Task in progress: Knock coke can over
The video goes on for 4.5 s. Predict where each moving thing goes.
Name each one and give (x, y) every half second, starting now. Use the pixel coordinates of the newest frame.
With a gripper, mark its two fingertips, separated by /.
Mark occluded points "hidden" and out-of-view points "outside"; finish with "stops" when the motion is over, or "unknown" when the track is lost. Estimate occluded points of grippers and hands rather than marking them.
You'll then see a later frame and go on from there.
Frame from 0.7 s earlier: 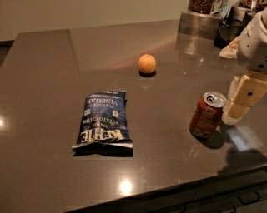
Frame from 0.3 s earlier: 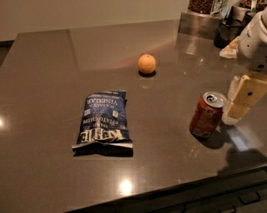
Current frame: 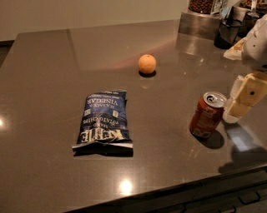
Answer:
red coke can: (208, 115) (208, 115) (208, 115) (208, 115) (208, 115) (207, 112) (209, 104) (211, 95) (208, 93) (207, 93)
robot gripper: (228, 120)/(225, 55) (227, 121)/(226, 64) (222, 123)/(222, 71) (215, 126)/(215, 77) (207, 128)/(208, 83) (204, 118)/(205, 92) (204, 108)/(206, 83) (205, 98)/(206, 75) (201, 97)/(201, 74) (199, 97)/(198, 76)

